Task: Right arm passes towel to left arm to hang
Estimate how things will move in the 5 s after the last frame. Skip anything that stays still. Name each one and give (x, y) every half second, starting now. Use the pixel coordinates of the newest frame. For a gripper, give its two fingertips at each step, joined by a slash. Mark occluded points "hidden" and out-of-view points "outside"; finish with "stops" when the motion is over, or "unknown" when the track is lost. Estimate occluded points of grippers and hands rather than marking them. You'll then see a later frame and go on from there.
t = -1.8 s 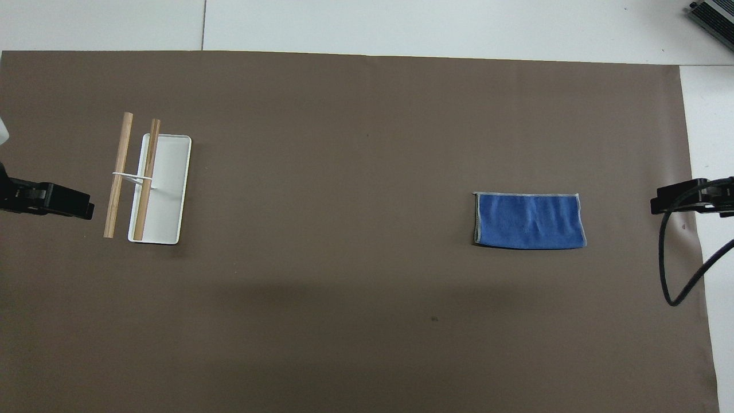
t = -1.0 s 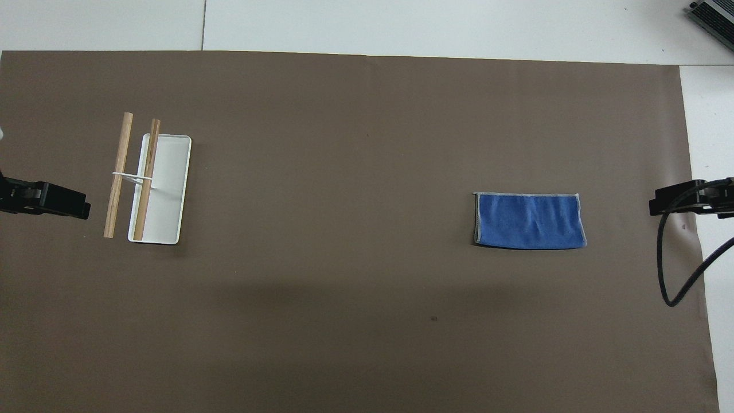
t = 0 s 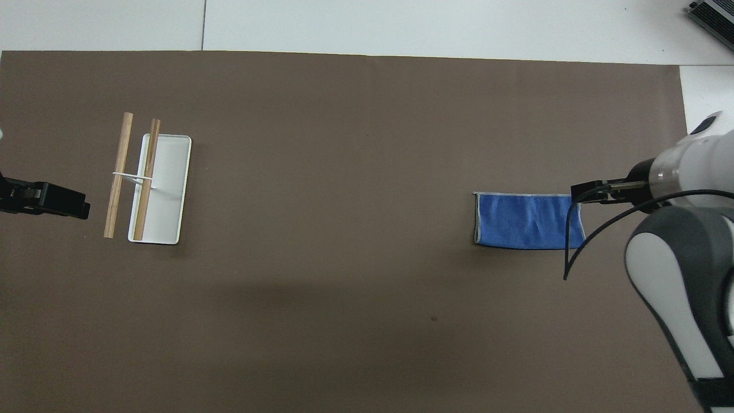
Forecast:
blue towel: (529, 220) (529, 220) (529, 220) (529, 220) (529, 220) (529, 221) (529, 222) (530, 221) (523, 215) (501, 194) (465, 166)
robot's right gripper: (628, 196)/(576, 197) (571, 210)/(529, 214) (557, 217)/(517, 222) (550, 216)/(512, 221) (550, 216)/(512, 222) (550, 219)/(512, 224) (550, 221)/(512, 226) (538, 221)/(521, 223) (529, 221)/(528, 222) (502, 198)/(500, 199) (472, 167)/(470, 167)

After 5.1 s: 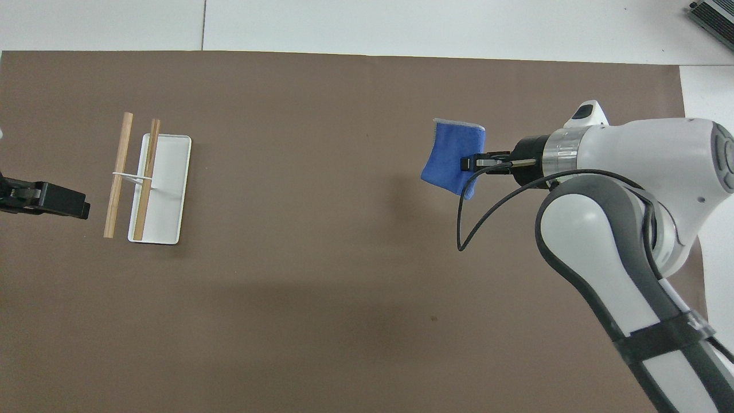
blue towel: (454, 158) (416, 151) (370, 161) (354, 163) (349, 170) (349, 168) (349, 166) stops
robot's left gripper: (82, 210)/(17, 205) (89, 211)/(24, 205) (147, 180)/(89, 190) (226, 146)/(188, 187) (289, 133)/(270, 192) (306, 133)/(308, 196) (314, 137)/(319, 197) (310, 120)/(319, 182) (318, 132)/(321, 157) (315, 141)/(315, 143) (314, 140)/(314, 142)
robot's right gripper: (463, 163)/(462, 163) (428, 158)/(428, 157) (382, 167)/(381, 166) (364, 167)/(363, 166) stops

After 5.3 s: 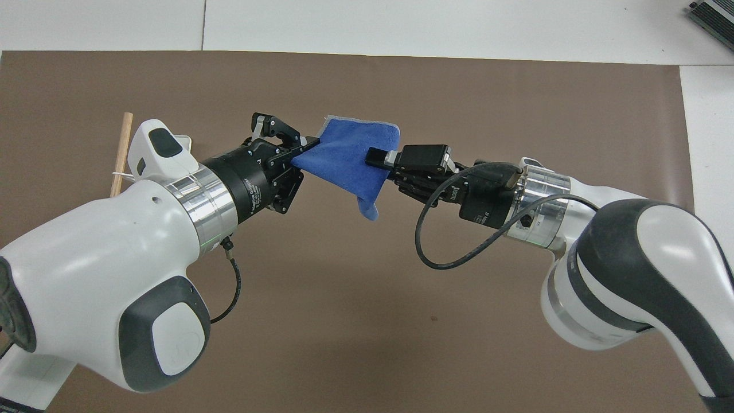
blue towel: (351, 159) (291, 155) (248, 159) (194, 157) (152, 158) (127, 160) (114, 164) (115, 165) (117, 166) (141, 170) (142, 170)
robot's left gripper: (313, 139)/(313, 141) (290, 128)/(290, 130) (229, 113)/(229, 114) (171, 116)/(171, 117) (121, 121)/(122, 123) (76, 123)/(76, 124) (46, 131)/(47, 132) (37, 136)/(41, 142) (21, 136)/(33, 151) outside/(27, 170) (13, 116)/(38, 164)
robot's right gripper: (369, 164)/(367, 156) (384, 178)/(374, 152) (464, 170)/(436, 160) (554, 165)/(511, 169) (597, 165)/(546, 172) (641, 167)/(584, 172) (694, 176)/(633, 177) (700, 195)/(640, 194) (704, 200)/(643, 199) (716, 202)/(654, 201) (717, 202)/(654, 201)

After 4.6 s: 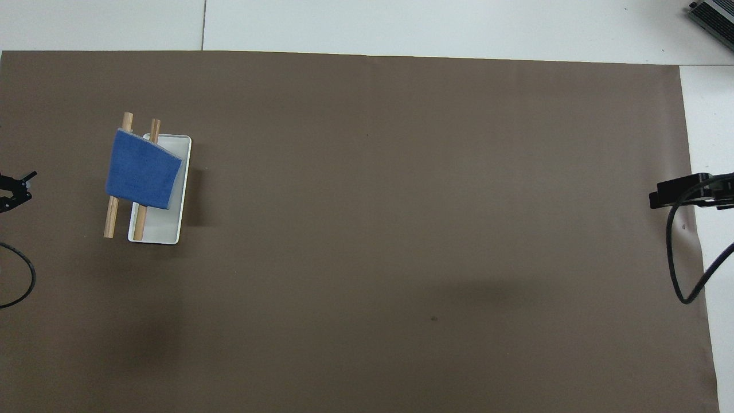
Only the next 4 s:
robot's left gripper: outside/(26, 170) (24, 114)/(46, 162) (112, 127)/(108, 175) (148, 150)/(108, 180) (128, 141)/(73, 148) (92, 150)/(26, 149) (80, 202)/(12, 195) (77, 214)/(10, 208) (78, 217)/(10, 210)

